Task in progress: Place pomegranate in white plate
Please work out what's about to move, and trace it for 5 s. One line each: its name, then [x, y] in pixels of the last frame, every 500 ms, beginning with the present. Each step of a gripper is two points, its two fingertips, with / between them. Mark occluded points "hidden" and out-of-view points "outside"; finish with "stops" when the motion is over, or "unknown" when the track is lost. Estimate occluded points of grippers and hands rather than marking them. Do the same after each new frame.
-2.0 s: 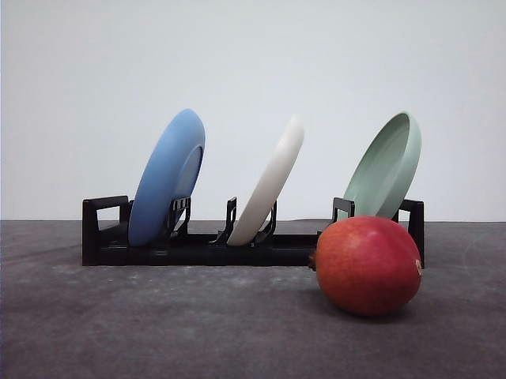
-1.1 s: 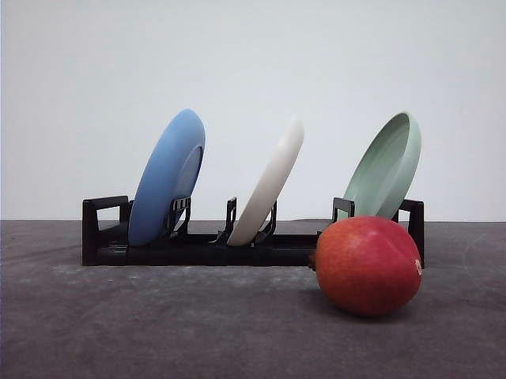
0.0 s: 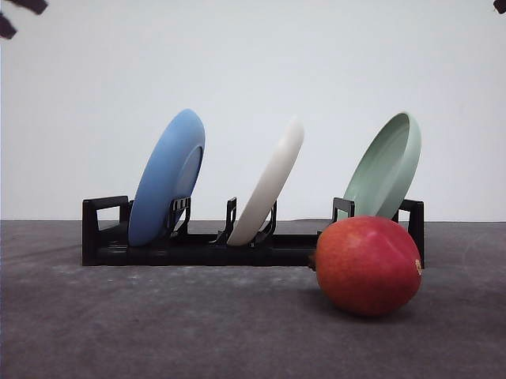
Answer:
white plate: [266, 181] [266, 181] [266, 181] [266, 181] [265, 181] [262, 165] [255, 119] [222, 80] [161, 99] [162, 174] [165, 241]
left gripper: [12, 36]/[43, 9] [139, 47]/[172, 28] [235, 113]/[275, 111] [247, 129]/[282, 129] [260, 146]/[290, 148] [264, 134]/[291, 137] [255, 68]/[282, 68] outside outside [240, 162]/[243, 154] [238, 256]/[243, 248]

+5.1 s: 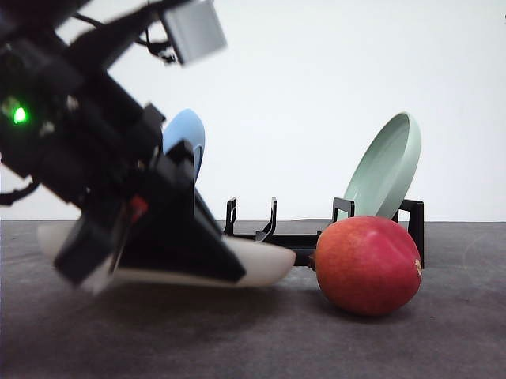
white plate: [166, 254] [165, 298] stops
red pomegranate: [368, 265] [368, 265] [368, 265] [368, 265] [368, 265] [368, 265] [368, 265] [344, 262] [272, 251] [201, 241] [187, 250]
left gripper: [238, 280]/[243, 272] [244, 319]/[237, 280] [163, 229]/[161, 202] [76, 133]/[78, 120] outside outside outside outside outside outside outside
right gripper: outside outside outside outside [493, 15]/[499, 21] [432, 104]/[469, 109] [368, 199]/[438, 203] [306, 253]/[395, 255] [233, 243]/[321, 242] [161, 233]/[248, 230] [144, 242]/[234, 239]

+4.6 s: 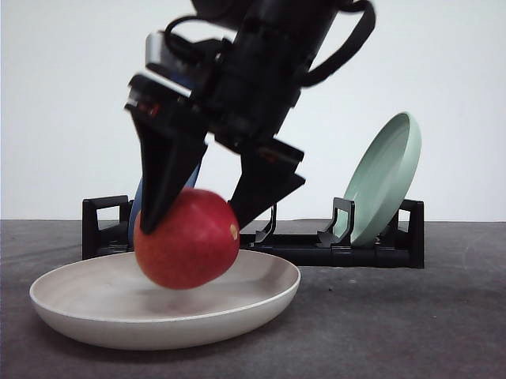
red pomegranate: [187, 238] [187, 253] [185, 259] stops
right gripper: [146, 231]/[233, 227] [143, 245]/[234, 242] [154, 168]/[240, 185] [244, 115]/[312, 124] [346, 105]/[406, 105] [442, 100]/[497, 95] [466, 94]/[504, 92] [466, 94]/[504, 92] [466, 94]/[504, 92] [466, 94]/[504, 92] [472, 85]/[504, 84]

